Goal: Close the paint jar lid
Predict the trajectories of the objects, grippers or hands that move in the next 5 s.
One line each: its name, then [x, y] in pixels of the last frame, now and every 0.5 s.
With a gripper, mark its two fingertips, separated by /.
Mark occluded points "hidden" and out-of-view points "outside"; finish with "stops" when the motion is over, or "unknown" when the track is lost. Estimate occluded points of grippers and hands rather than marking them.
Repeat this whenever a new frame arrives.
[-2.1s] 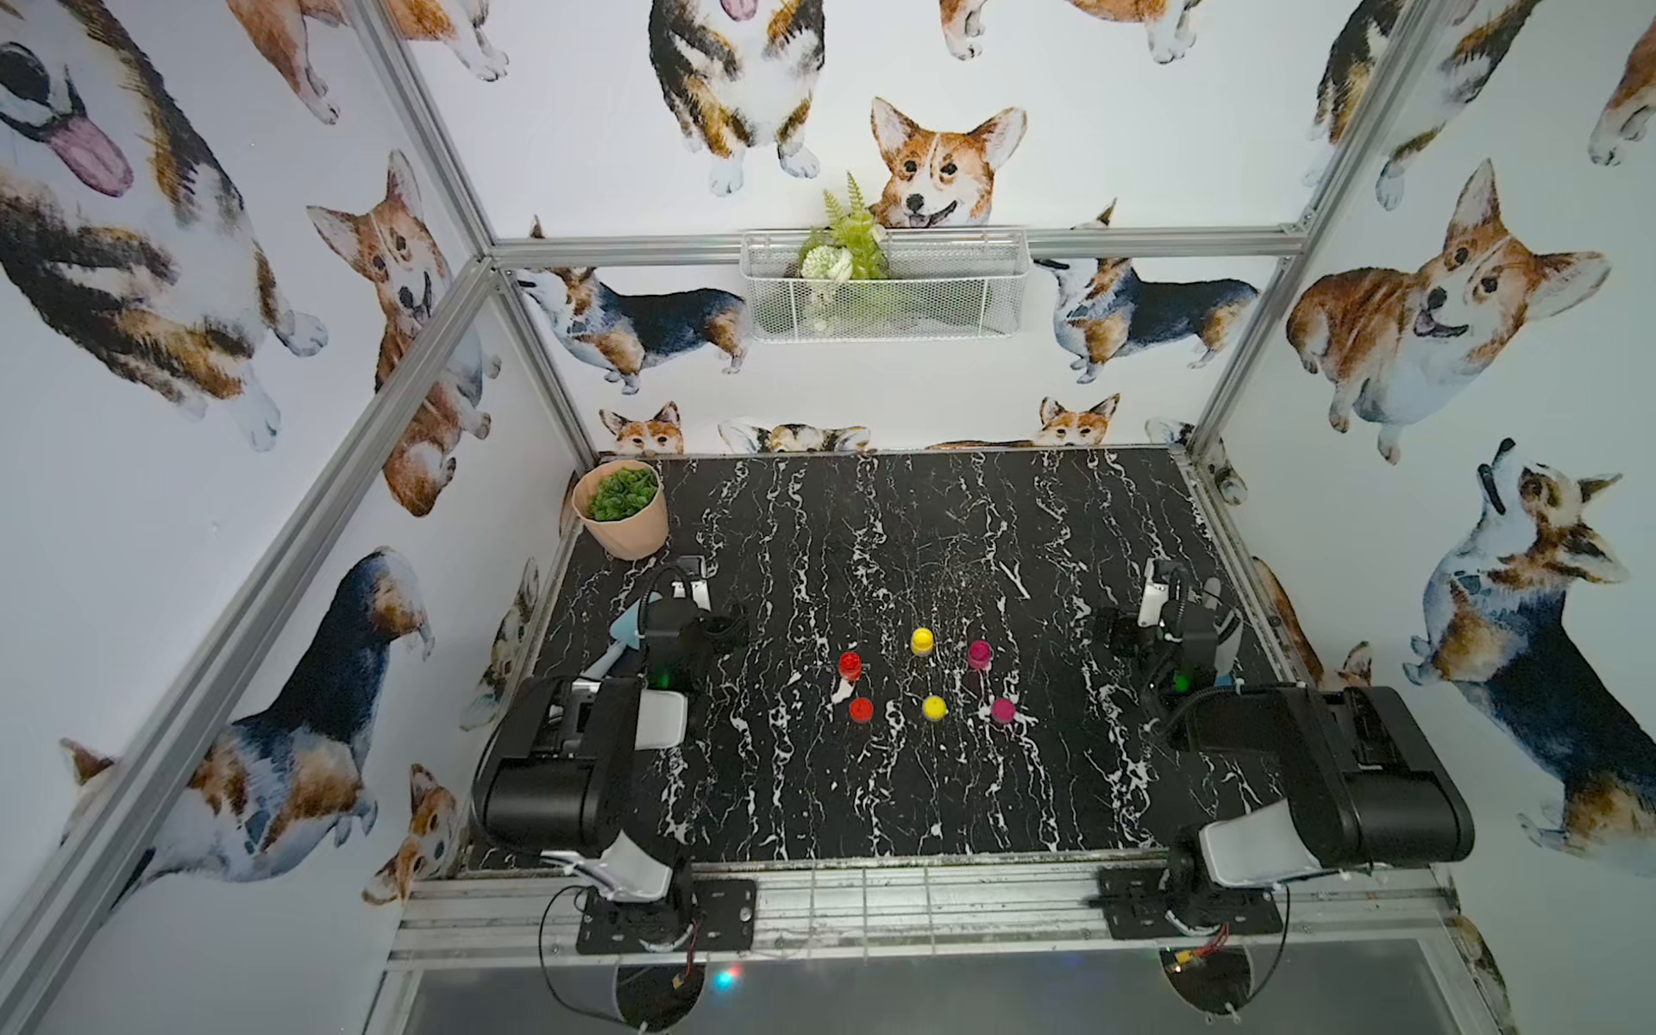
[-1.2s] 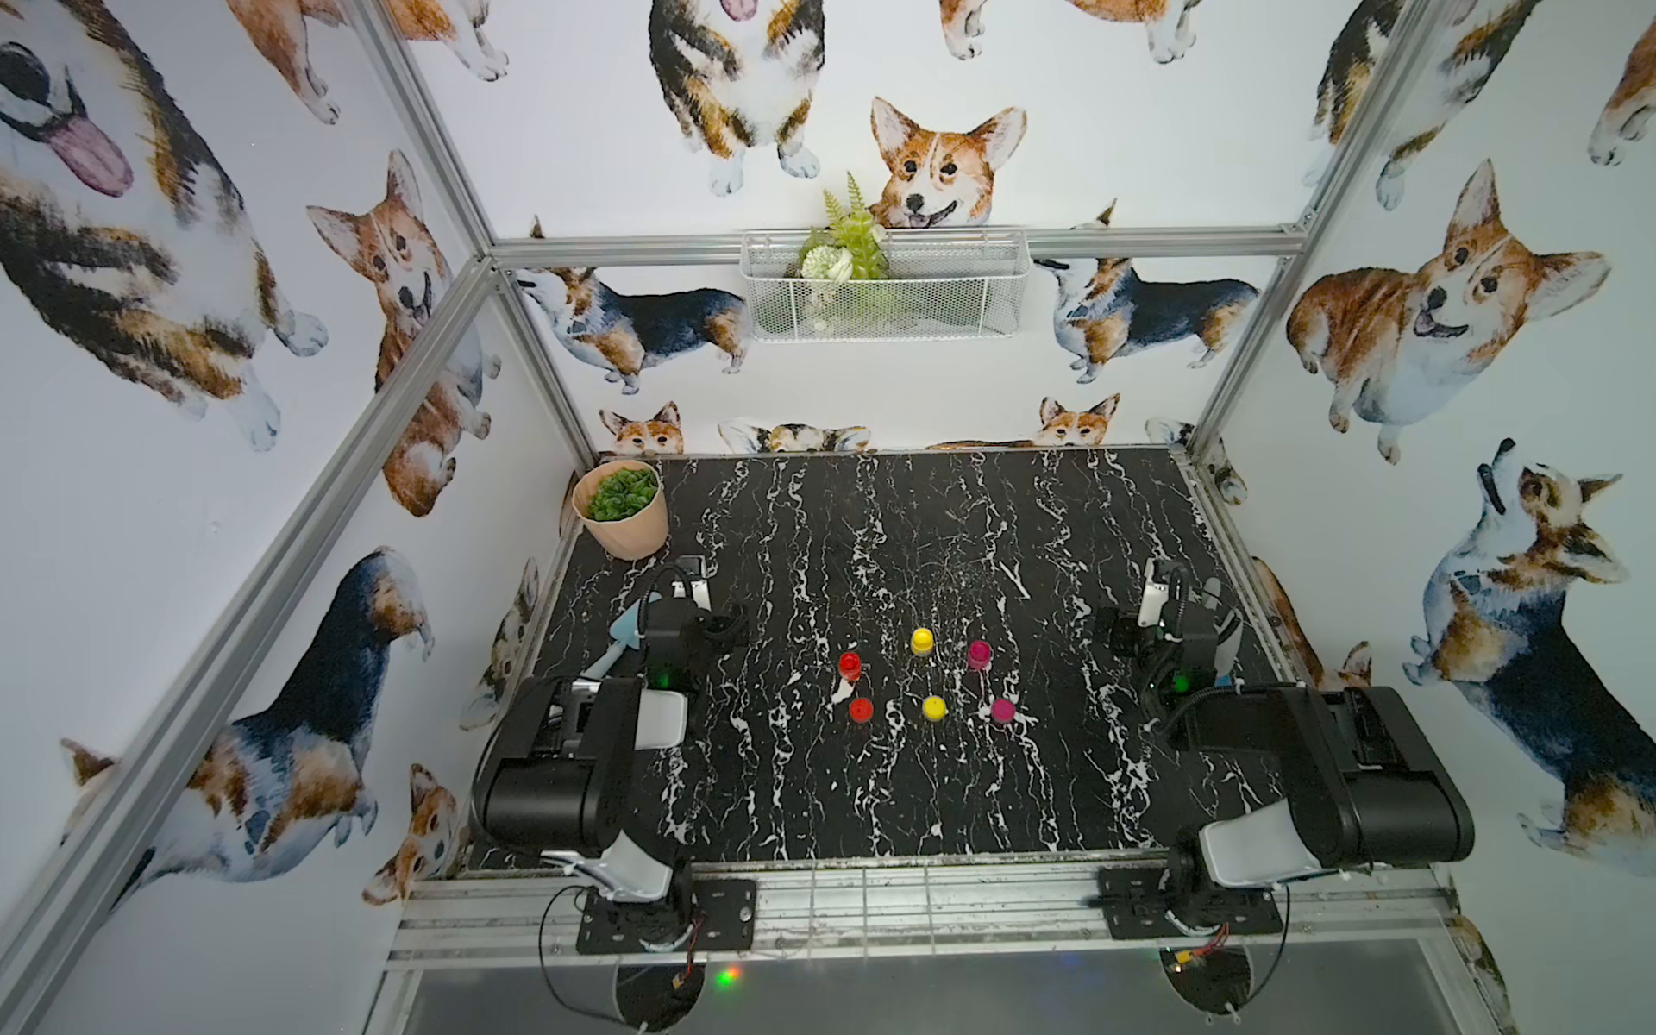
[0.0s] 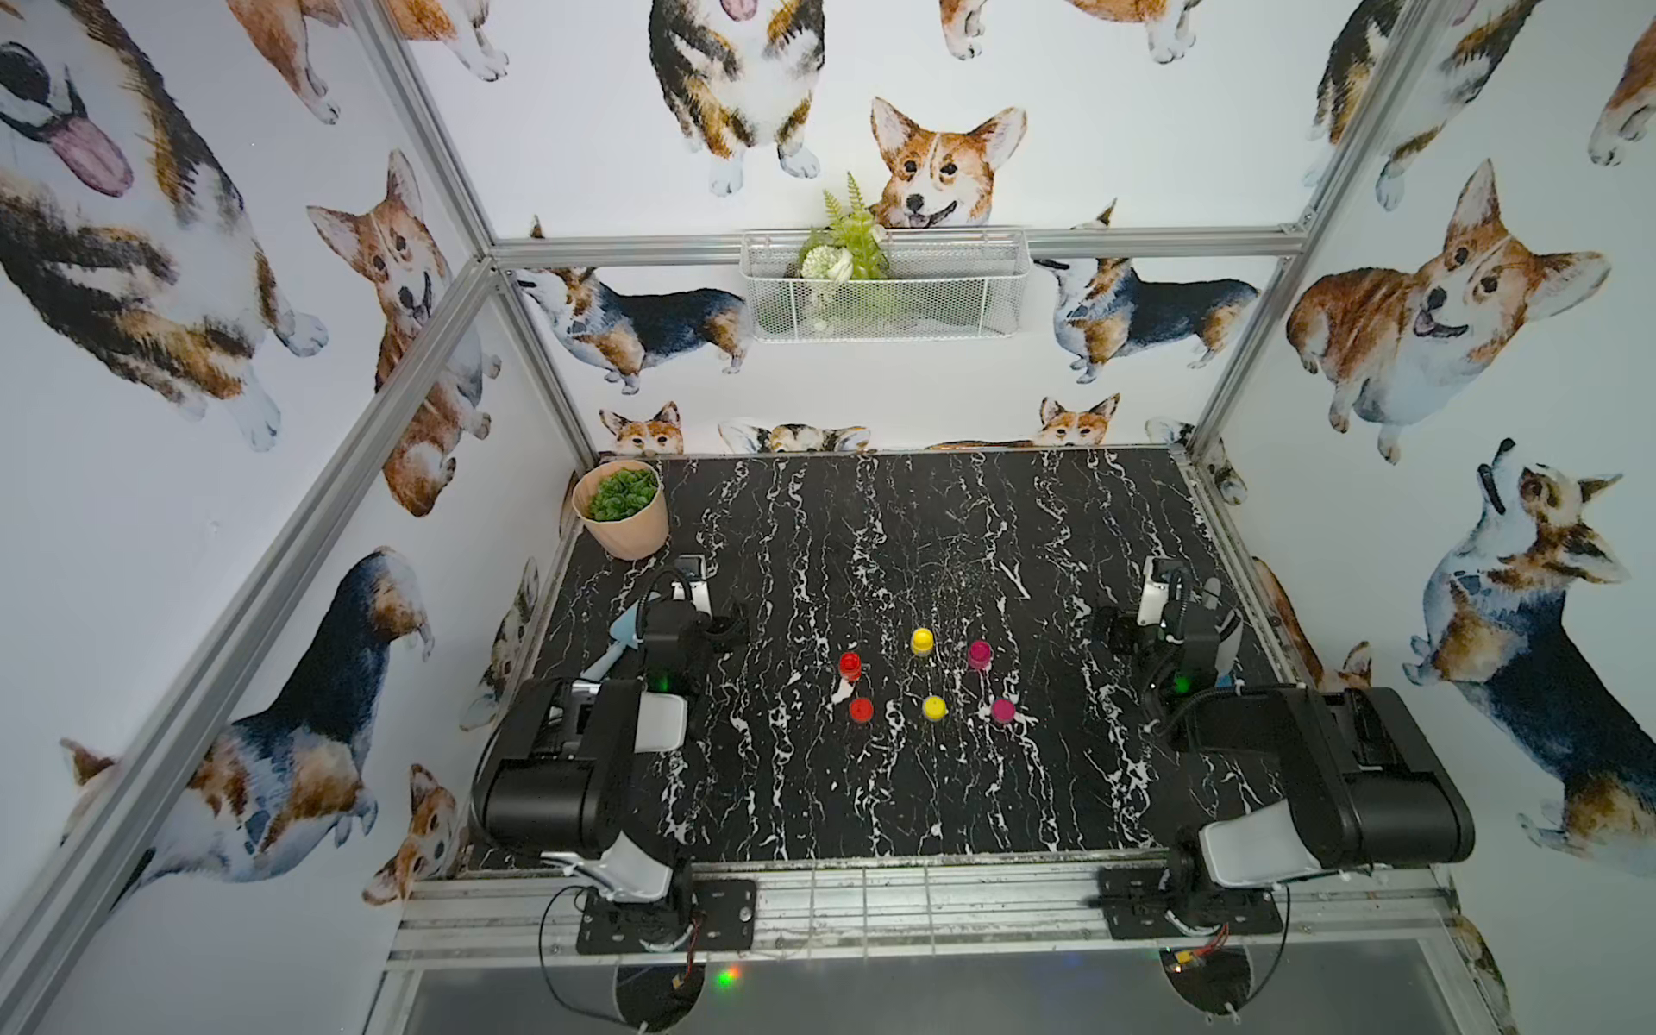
left gripper: [717, 613]/[745, 613] [717, 613]/[745, 613] [717, 613]/[745, 613] [716, 593]/[748, 594] [714, 559]/[753, 561] [703, 623]/[743, 631] [719, 660]/[753, 673] [722, 662]/[755, 675] [722, 662]/[755, 675] [730, 661]/[763, 677] [743, 659]/[776, 681]
right gripper: [1089, 631]/[1097, 611] [1089, 631]/[1097, 611] [1097, 630]/[1105, 609] [1034, 640]/[1042, 616] [921, 660]/[929, 629] [855, 678]/[863, 645] [845, 686]/[853, 649] [844, 684]/[851, 651] [844, 682]/[851, 654] [844, 665]/[853, 639] [845, 639]/[857, 613]

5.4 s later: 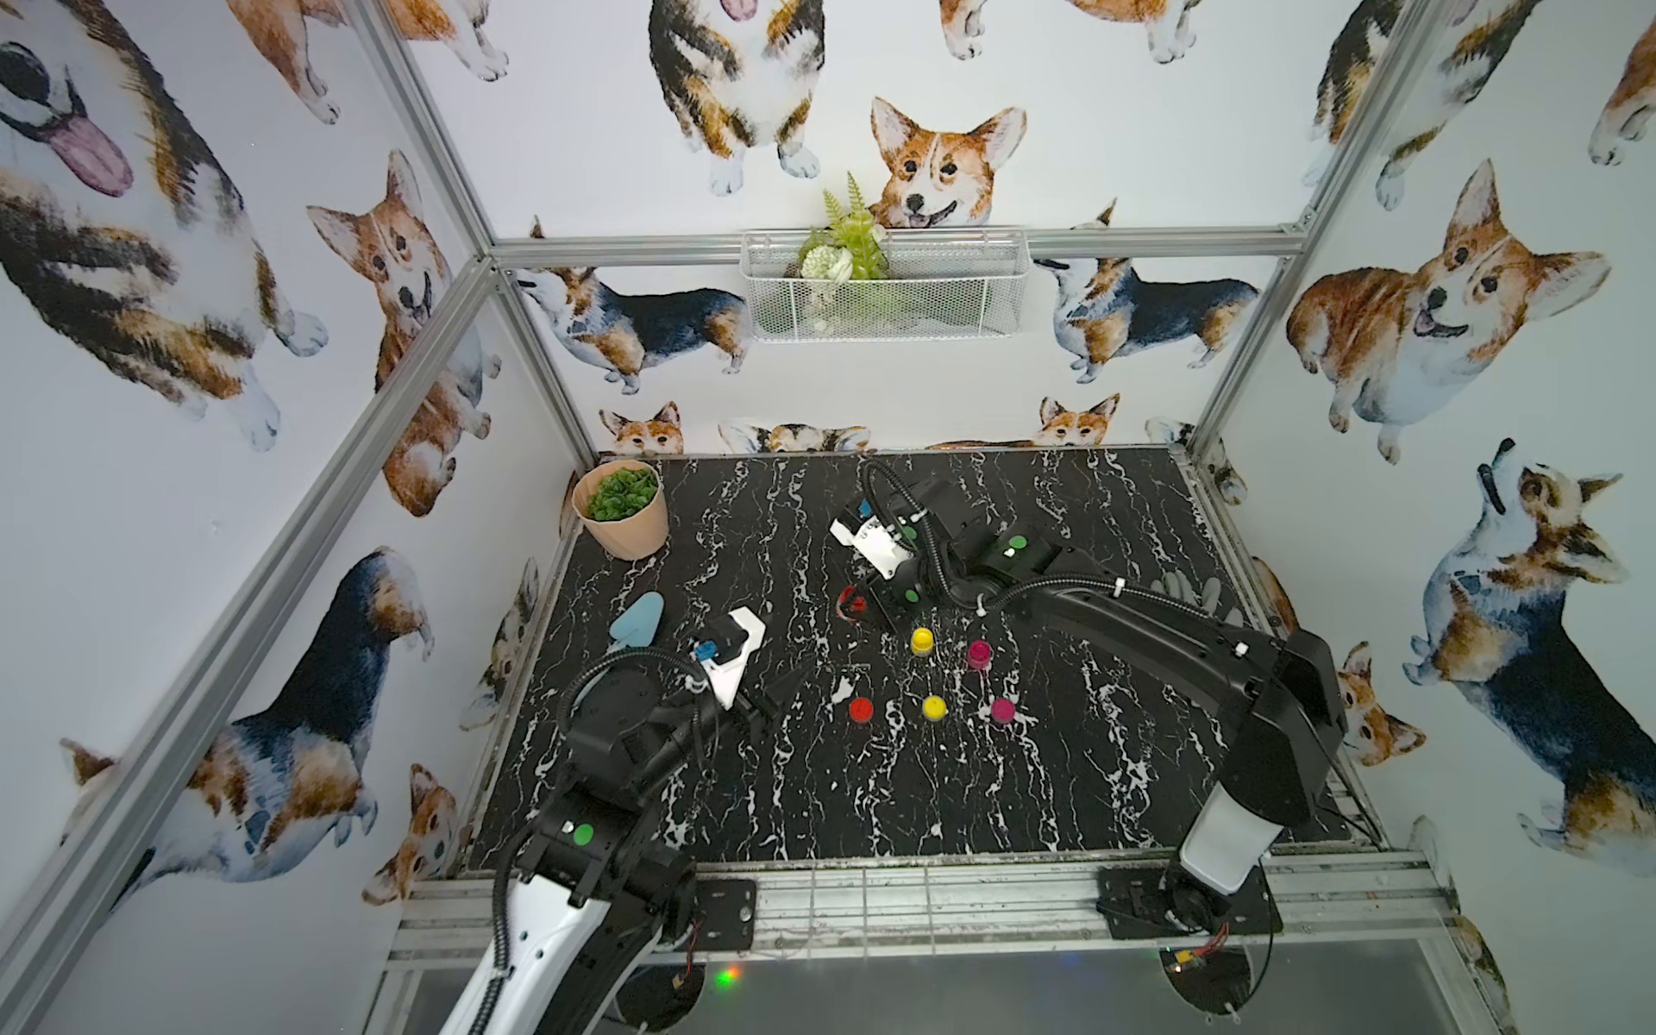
red paint jar: [851, 605] [825, 608] [801, 612] [784, 618] [778, 624] [776, 624] [776, 624] [774, 626] [727, 662] [738, 671] [743, 675]
left gripper: [753, 657]/[787, 683] [752, 641]/[788, 667] [750, 627]/[789, 653] [748, 621]/[789, 647] [752, 618]/[789, 643] [761, 618]/[787, 639] [761, 618]/[787, 639] [758, 621]/[784, 642] [712, 660]/[740, 678] [722, 667]/[749, 687] [727, 670]/[753, 691]
right gripper: [846, 618]/[859, 593] [822, 620]/[833, 594] [799, 622]/[809, 596] [784, 629]/[792, 603] [779, 634]/[787, 608] [780, 635]/[787, 607] [784, 642]/[792, 600] [820, 629]/[828, 590] [851, 688]/[862, 657] [850, 709]/[860, 677] [852, 722]/[862, 689]

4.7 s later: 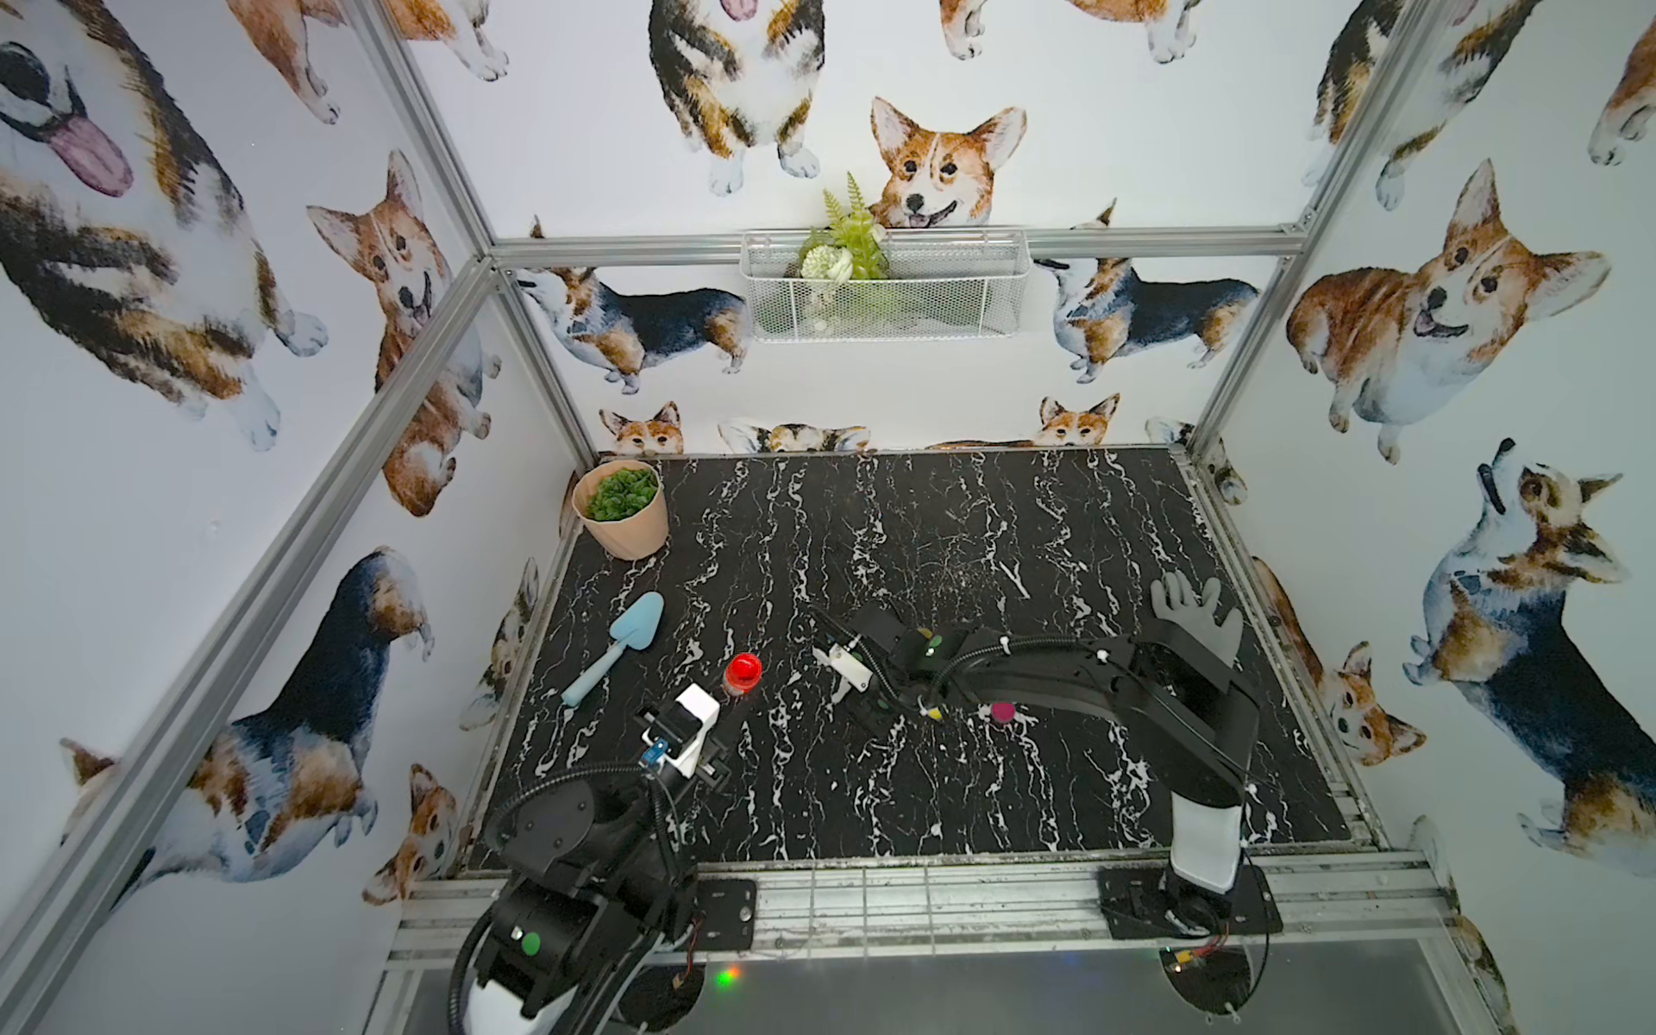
red paint jar: [743, 675] [743, 675] [743, 675] [743, 675] [743, 676] [745, 678] [750, 676] [771, 670] stops
red jar lid: hidden hidden hidden hidden hidden hidden hidden [856, 654] [824, 641] [797, 644] [783, 649]
left gripper: [727, 670]/[753, 691] [727, 670]/[753, 691] [727, 670]/[753, 691] [727, 670]/[753, 691] [728, 671]/[754, 691] [730, 673]/[755, 693] [735, 671]/[760, 692] [756, 664]/[781, 685] stops
right gripper: [849, 719]/[859, 686] [853, 724]/[862, 690] [854, 726]/[862, 693] [855, 726]/[862, 695] [856, 724]/[862, 697] [856, 722]/[862, 699] [855, 706]/[863, 683] [851, 664]/[861, 644] [819, 653]/[830, 631] [794, 657]/[802, 632] [780, 662]/[788, 637]

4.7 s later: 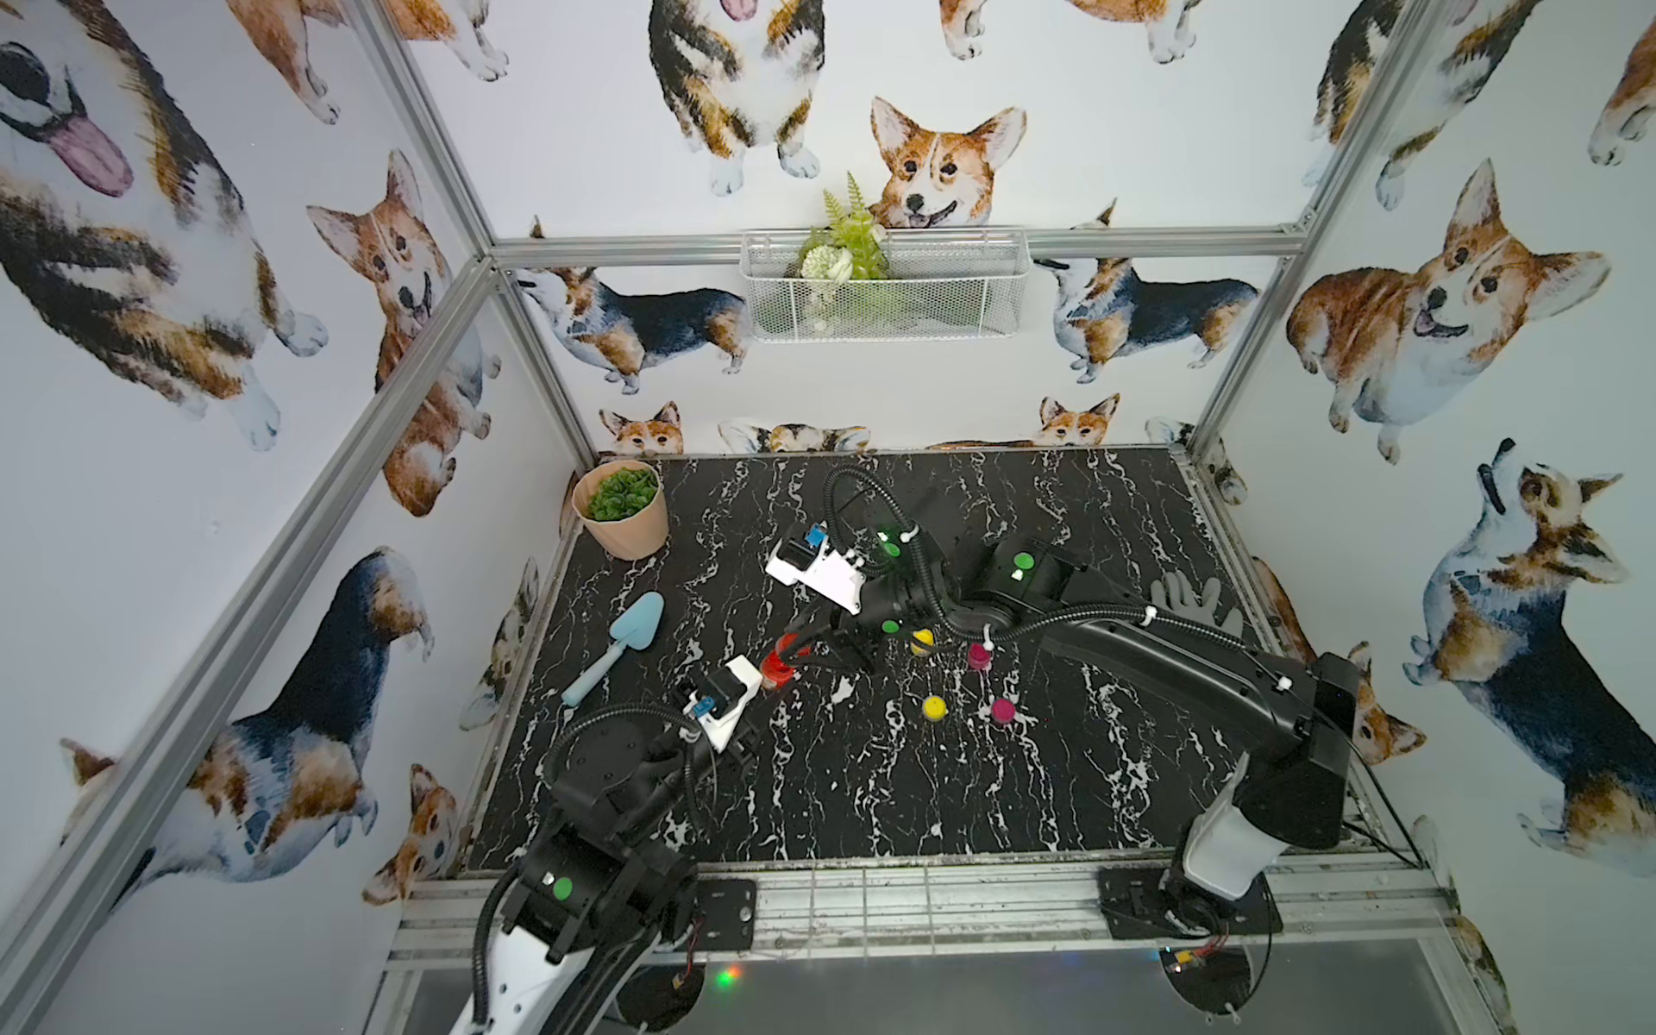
red jar lid: [787, 647] [780, 651] [777, 654] [774, 659] [774, 662] [774, 667] [774, 672] [762, 667] [750, 660] [756, 656] [775, 668]
right gripper: [784, 660]/[792, 634] [778, 664]/[785, 638] [774, 667]/[782, 641] [772, 672]/[779, 646] [771, 675]/[779, 649] [771, 680]/[779, 654] [771, 685]/[779, 659] [762, 682]/[768, 654] [750, 675]/[758, 647] [778, 683]/[783, 645] [794, 684]/[794, 641]

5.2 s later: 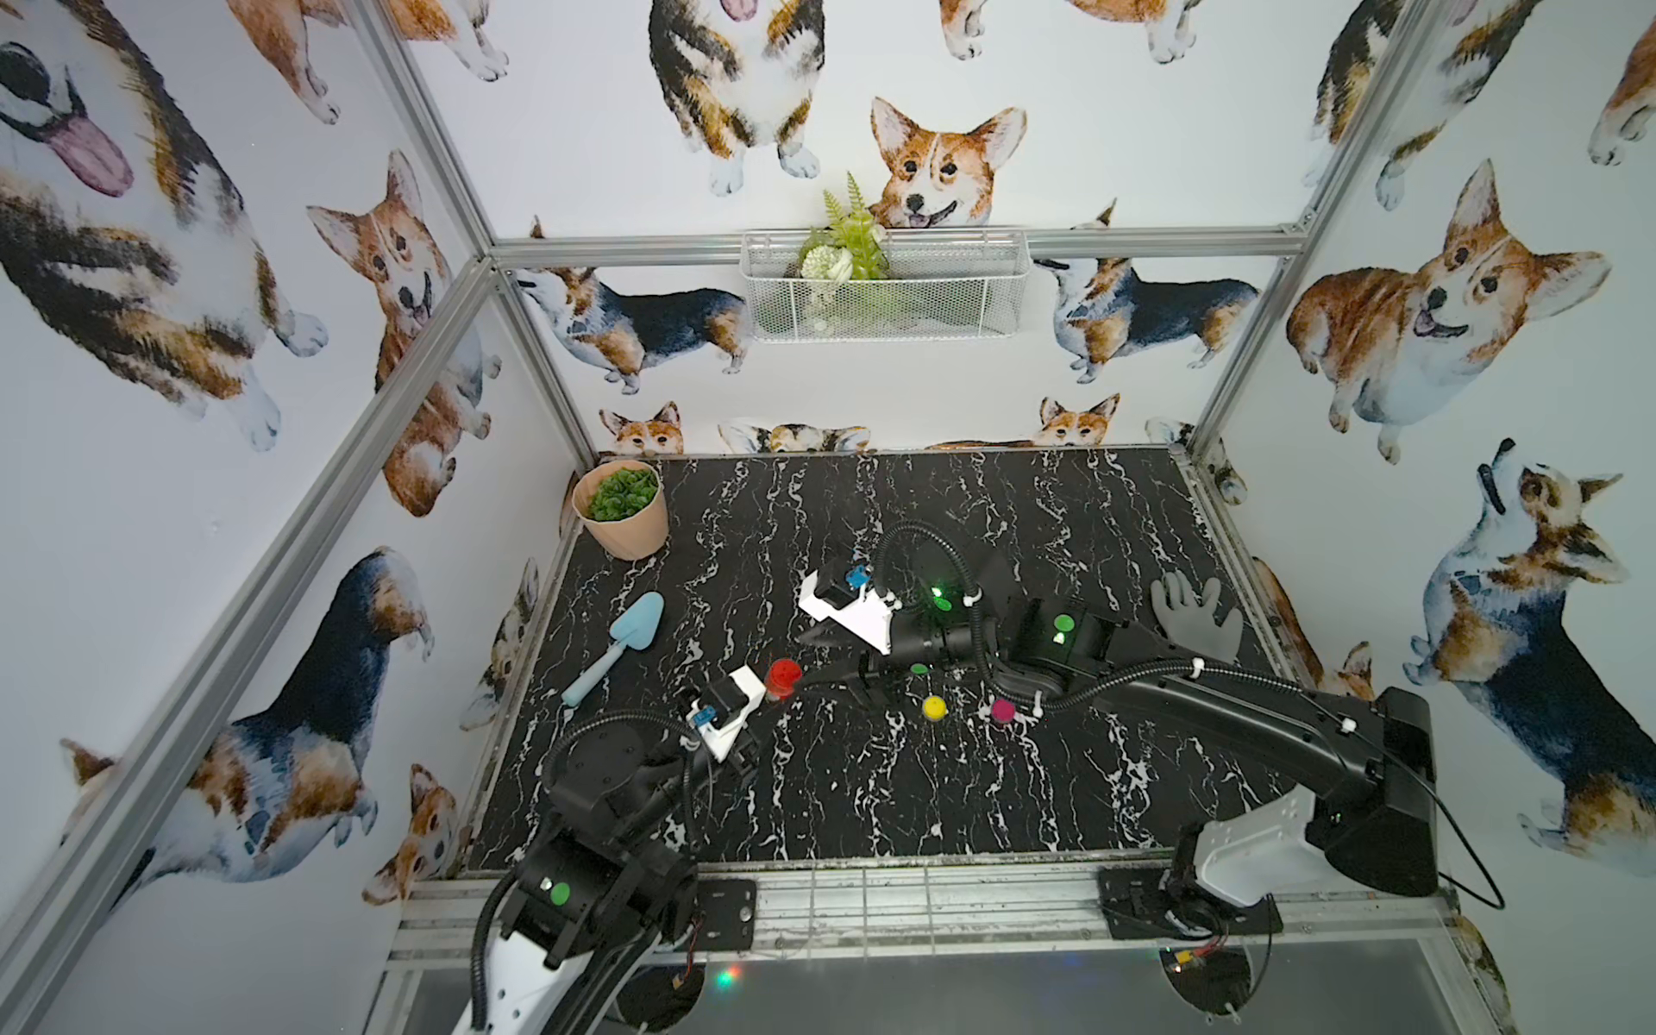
right gripper: [797, 683]/[794, 639] [787, 688]/[785, 647] [784, 688]/[782, 655] [783, 688]/[783, 660] [781, 688]/[781, 659] [779, 686]/[779, 656] [779, 683]/[779, 655] [779, 687]/[779, 648] [781, 688]/[781, 647] [779, 682]/[779, 648] [767, 669]/[770, 640]

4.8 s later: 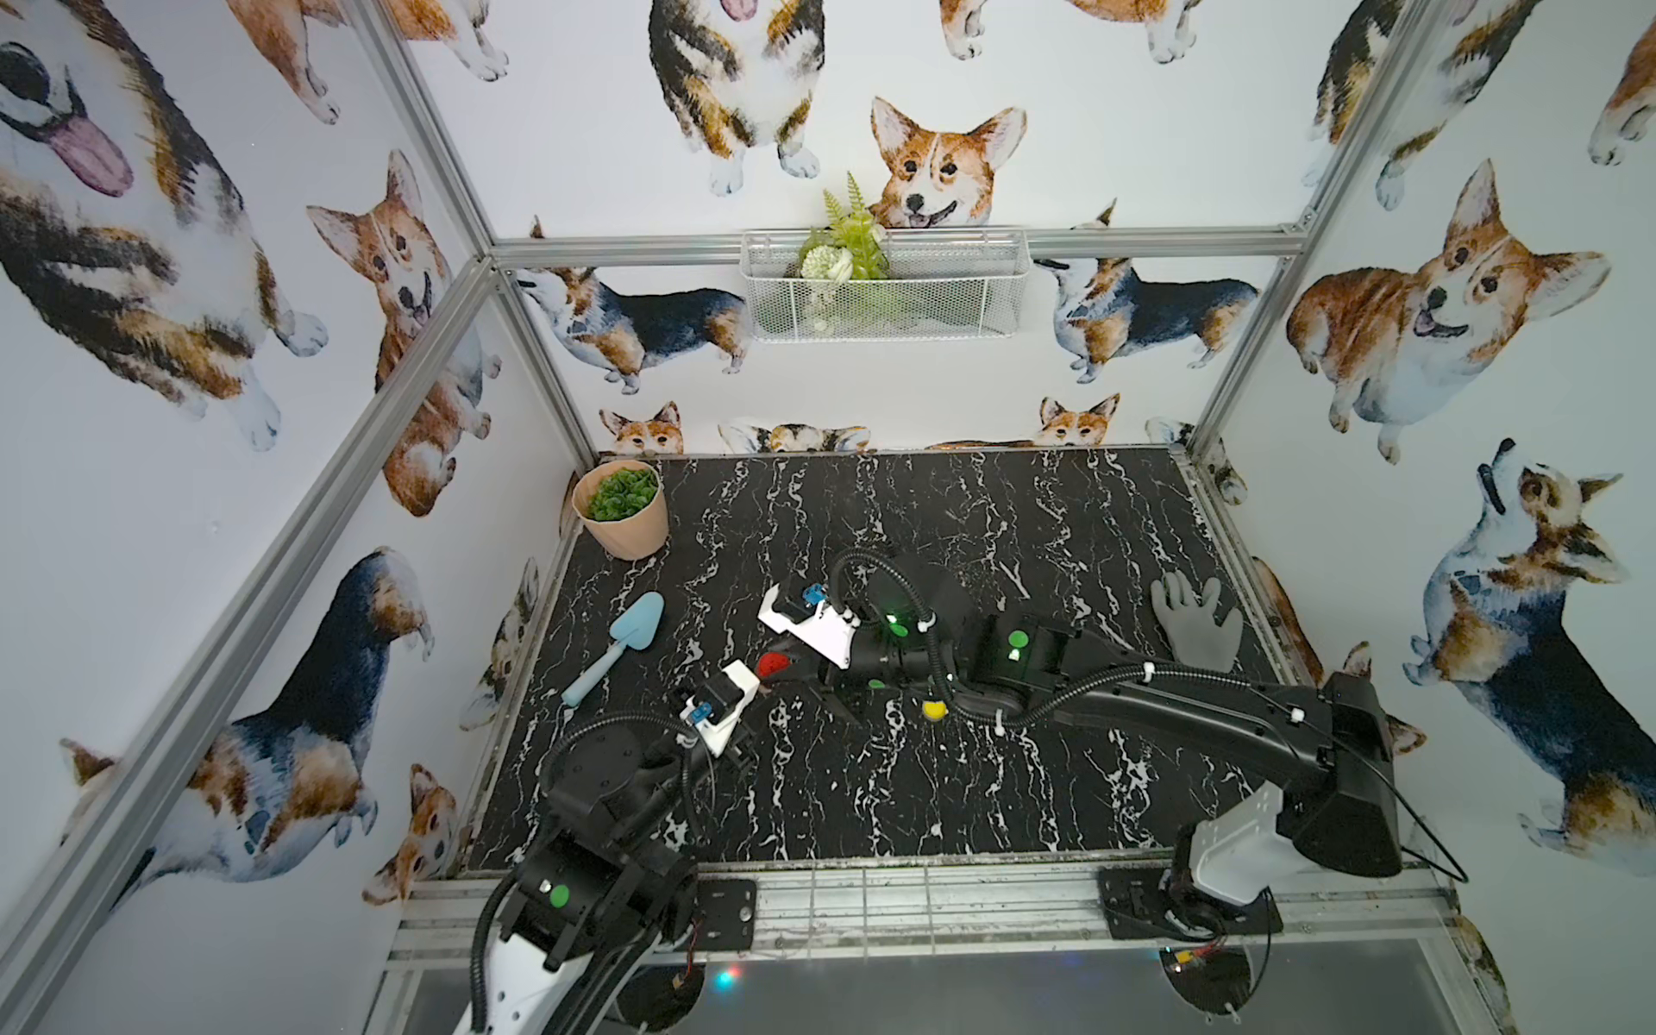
red paint jar: [771, 670] [750, 644] [755, 644] [755, 649] [774, 664] [789, 675] [789, 675] [786, 674] [778, 669] [759, 657] [745, 649]
left gripper: [755, 665]/[781, 686] [735, 639]/[763, 660] [740, 639]/[766, 660] [740, 642]/[766, 665] [759, 656]/[783, 679] [774, 668]/[797, 691] [773, 667]/[797, 691] [770, 666]/[795, 689] [762, 662]/[788, 684] [744, 652]/[771, 672] [730, 644]/[758, 662]
right gripper: [776, 678]/[776, 649] [753, 655]/[761, 626] [758, 660]/[766, 624] [794, 681]/[805, 634] [802, 682]/[806, 637] [805, 684]/[805, 640] [794, 685]/[794, 645] [789, 682]/[789, 648] [780, 677]/[781, 646] [762, 668]/[766, 638] [748, 660]/[755, 631]

